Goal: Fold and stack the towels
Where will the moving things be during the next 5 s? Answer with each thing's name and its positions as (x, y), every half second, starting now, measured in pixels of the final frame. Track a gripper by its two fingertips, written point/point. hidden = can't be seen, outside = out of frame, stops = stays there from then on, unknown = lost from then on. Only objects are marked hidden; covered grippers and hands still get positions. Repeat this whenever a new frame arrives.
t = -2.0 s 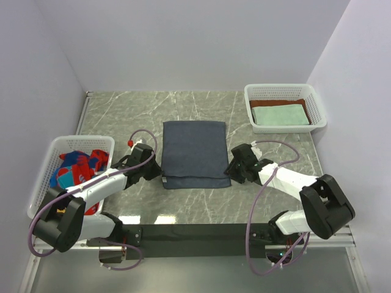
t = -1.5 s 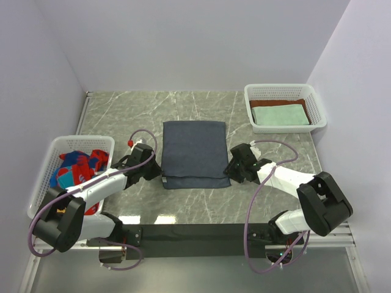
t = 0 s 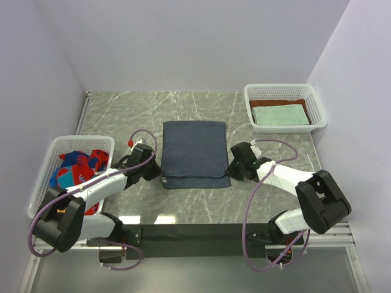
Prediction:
dark blue towel: (195, 154) (195, 154) (195, 154) (196, 159) (197, 161) (197, 161) (197, 162) (197, 165) (197, 165) (198, 167) (199, 169)
robot's left gripper: (163, 172)/(163, 172) (162, 172)/(162, 172) (161, 162)/(161, 162) (162, 184)/(162, 184) (162, 187)/(162, 187) (162, 164)/(162, 164) (162, 188)/(162, 188) (162, 193)/(162, 193) (161, 179)/(161, 179) (162, 198)/(162, 198) (157, 201)/(165, 197)
robot's right gripper: (226, 172)/(228, 173) (228, 171)/(228, 171) (231, 162)/(231, 162) (234, 180)/(234, 180) (232, 181)/(232, 181) (235, 165)/(235, 165) (236, 186)/(236, 186) (235, 189)/(235, 189) (236, 175)/(236, 175) (237, 194)/(237, 194) (236, 192)/(241, 194)

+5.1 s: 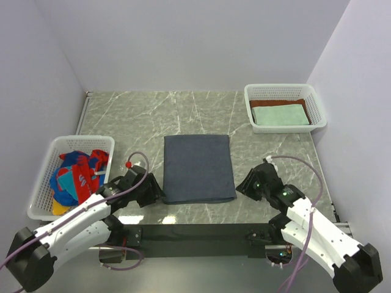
dark blue towel: (199, 169) (198, 169) (197, 171) (196, 173) (194, 175) stops
robot's left gripper: (156, 200)/(165, 196) (172, 183)/(176, 181) (169, 202)/(172, 201) (166, 184)/(175, 181) (171, 146)/(174, 144) (167, 144)/(171, 141) (154, 129)/(170, 122) (141, 143)/(160, 140) (141, 145)/(160, 144) (140, 145)/(160, 145) (142, 147)/(161, 148)
robot's right gripper: (237, 188)/(242, 191) (225, 182)/(227, 184) (225, 196)/(227, 196) (227, 176)/(229, 177) (215, 139)/(217, 140) (219, 141)/(220, 142) (224, 127)/(229, 128) (224, 133)/(231, 132) (216, 142)/(222, 139) (218, 144)/(224, 140) (219, 144)/(222, 142)

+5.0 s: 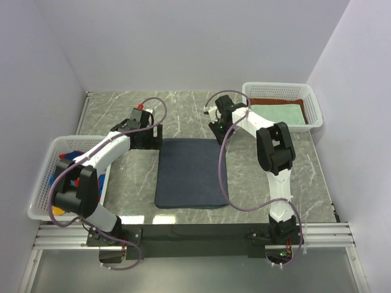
dark blue towel: (192, 174) (192, 173) (192, 173) (193, 173) (193, 173) (193, 173) (193, 172) (194, 171) (196, 162) (197, 160) (197, 163)
robot's left gripper: (142, 147)/(161, 147) (154, 134)/(167, 137) (164, 137)/(170, 139) (161, 137)/(167, 139) (162, 137)/(166, 139) (164, 137)/(169, 139) (165, 138)/(167, 139) (166, 138)/(166, 138) (165, 127)/(165, 127) (162, 125)/(162, 125) (164, 132)/(164, 132)
robot's right gripper: (219, 144)/(222, 142) (221, 143)/(221, 143) (222, 143)/(222, 143) (222, 143)/(222, 143) (222, 143)/(222, 143) (223, 142)/(223, 142) (223, 142)/(223, 142) (224, 142)/(224, 142) (226, 131)/(226, 131) (231, 127)/(231, 127) (232, 141)/(232, 141)

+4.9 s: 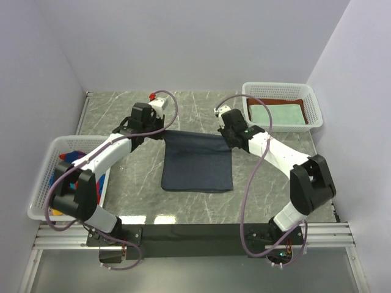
dark blue towel: (197, 162) (197, 167) (197, 172) (197, 174) stops
robot's left gripper: (164, 132)/(164, 132) (165, 153)/(165, 153) (161, 166)/(161, 166) (161, 170)/(161, 170) (161, 174)/(161, 174) (158, 178)/(162, 177) (154, 174)/(164, 172) (173, 176)/(175, 176) (160, 194)/(161, 193) (159, 176)/(165, 173) (162, 183)/(165, 182)
robot's right gripper: (232, 140)/(232, 140) (233, 157)/(233, 157) (229, 169)/(229, 169) (232, 177)/(232, 177) (231, 178)/(231, 178) (226, 185)/(232, 182) (218, 182)/(226, 179) (215, 194)/(222, 193) (219, 193)/(225, 193) (225, 164)/(233, 166) (229, 166)/(233, 168)

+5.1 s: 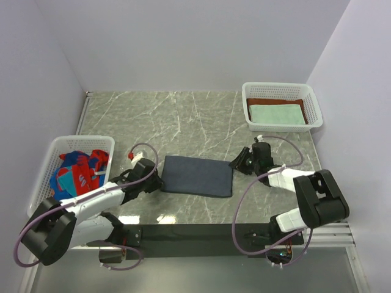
dark blue towel: (197, 176) (196, 176) (195, 176) (195, 176) (196, 176) (196, 176) (196, 175) (195, 175) (196, 175) (197, 175) (205, 157)
robot's left gripper: (161, 184)/(163, 182) (171, 161)/(190, 161) (217, 185)/(230, 194) (224, 190)/(233, 198) (223, 191)/(230, 197) (226, 193)/(226, 193) (220, 183)/(220, 183) (222, 181)/(222, 181) (225, 180)/(225, 180) (225, 179)/(233, 182) (198, 169)/(217, 172)
robot's right gripper: (230, 164)/(233, 166) (239, 147)/(252, 153) (252, 159)/(269, 168) (252, 163)/(269, 172) (250, 162)/(265, 171) (242, 159)/(256, 168) (225, 168)/(235, 177) (220, 167)/(228, 177) (215, 166)/(220, 175) (217, 174)/(217, 174) (220, 154)/(220, 154)

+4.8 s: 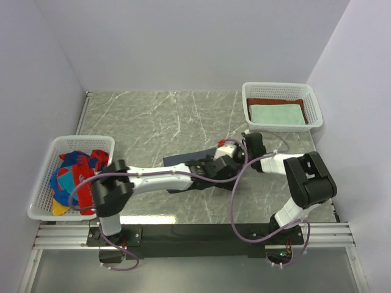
dark blue towel: (199, 170) (215, 134) (240, 108) (256, 103) (265, 104) (271, 109) stops
robot's left gripper: (216, 176)/(233, 182) (149, 148)/(170, 146) (133, 159)/(154, 157) (132, 163)/(152, 160) stops
robot's right gripper: (218, 164)/(218, 164) (226, 123)/(226, 123) (253, 91)/(253, 91) (273, 95)/(273, 95) (286, 98)/(286, 98) (289, 100)/(289, 100) (292, 104)/(292, 104) (293, 108)/(295, 108) (305, 106)/(314, 104) (286, 99)/(288, 99) (261, 106)/(261, 106)

